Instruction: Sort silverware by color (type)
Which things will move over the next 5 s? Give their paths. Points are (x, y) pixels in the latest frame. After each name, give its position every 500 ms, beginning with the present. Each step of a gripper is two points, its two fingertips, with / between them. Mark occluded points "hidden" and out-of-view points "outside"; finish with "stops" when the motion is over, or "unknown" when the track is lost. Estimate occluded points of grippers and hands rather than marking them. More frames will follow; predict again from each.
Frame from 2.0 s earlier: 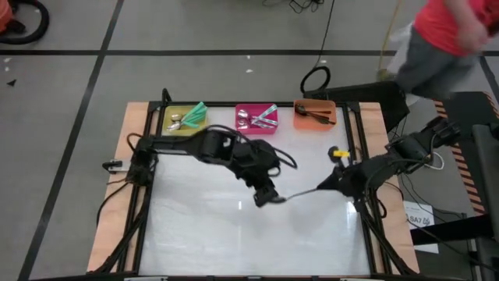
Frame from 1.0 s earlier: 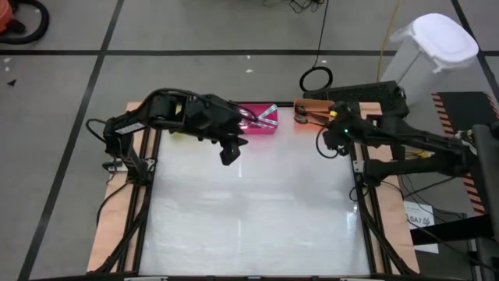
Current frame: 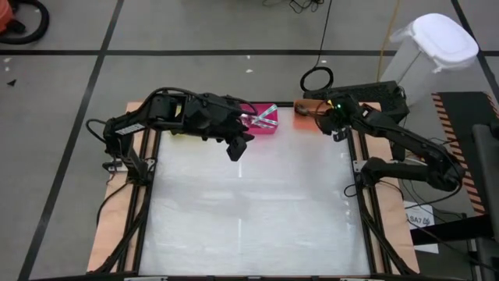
robot's left gripper: (249, 129)/(254, 138) (249, 129)/(254, 138) (249, 134)/(254, 142) (249, 139)/(254, 147) (249, 145)/(254, 153) (248, 151)/(253, 159) (248, 151)/(253, 159) (248, 149)/(253, 158) (248, 150)/(253, 159) (248, 151)/(253, 160) (249, 146)/(253, 156)
robot's right gripper: (323, 114)/(323, 114) (322, 114)/(322, 110) (332, 110)/(334, 101) (336, 114)/(342, 100) (329, 118)/(335, 105) (331, 118)/(339, 106) (333, 113)/(344, 102) (343, 120)/(345, 117) (342, 127)/(342, 127) (338, 124)/(338, 124) (339, 128)/(339, 128)

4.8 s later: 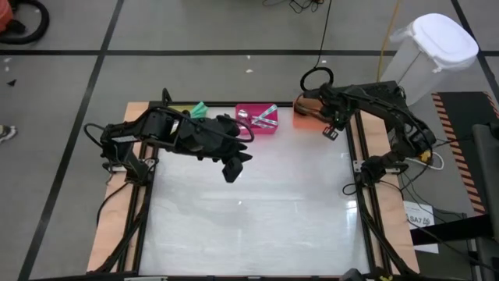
robot's left gripper: (248, 149)/(252, 158) (250, 133)/(254, 141) (241, 127)/(241, 128) (232, 113)/(232, 113) (228, 124)/(228, 124) (228, 157)/(228, 157) (211, 157)/(211, 157) (206, 155)/(206, 155) (212, 161)/(212, 161) (210, 173)/(210, 173) (210, 184)/(210, 184)
robot's right gripper: (340, 127)/(341, 127) (322, 127)/(322, 127) (320, 118)/(320, 118) (317, 113)/(317, 113) (321, 121)/(321, 121) (323, 129)/(323, 129) (309, 132)/(309, 132) (304, 149)/(304, 149) (303, 161)/(303, 161) stops

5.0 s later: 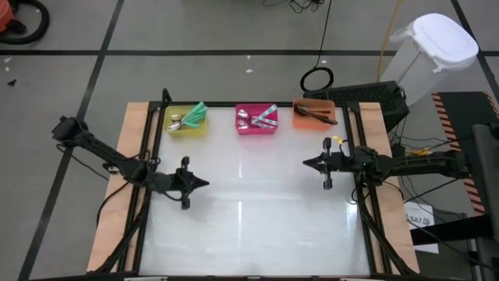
robot's left gripper: (210, 184)/(210, 184) (207, 187)/(207, 187) (209, 188)/(209, 188) (209, 182)/(209, 182) (208, 181)/(208, 181) (202, 173)/(202, 173) (201, 167)/(201, 167) (201, 164)/(201, 164) (198, 166)/(198, 166) stops

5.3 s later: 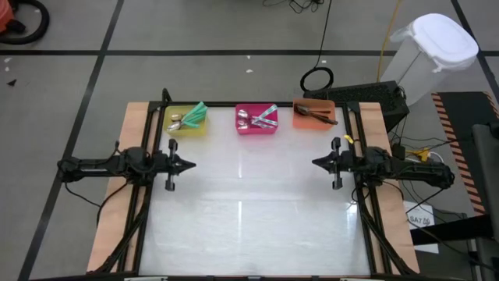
robot's right gripper: (311, 164)/(311, 164) (312, 174)/(312, 174) (312, 173)/(312, 173) (311, 167)/(311, 167) stops

